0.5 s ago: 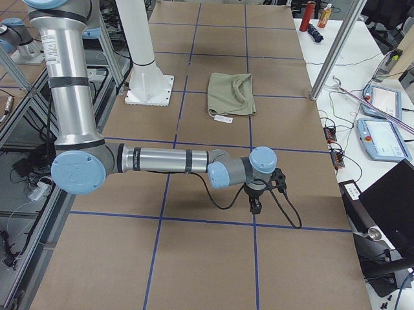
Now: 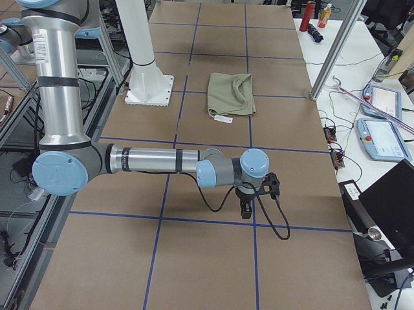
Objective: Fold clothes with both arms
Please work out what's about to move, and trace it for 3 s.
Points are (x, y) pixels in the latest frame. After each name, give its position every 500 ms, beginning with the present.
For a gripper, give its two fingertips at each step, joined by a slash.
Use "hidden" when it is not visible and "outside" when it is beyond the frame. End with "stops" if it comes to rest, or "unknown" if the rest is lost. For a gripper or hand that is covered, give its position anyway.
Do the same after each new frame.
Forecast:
robot's left gripper: outside/(233, 4) outside stops
robot's right gripper: (241, 192)/(243, 214) (235, 182)/(234, 203) (228, 187)/(226, 209) (221, 196)/(219, 219) (223, 195)/(221, 218) stops

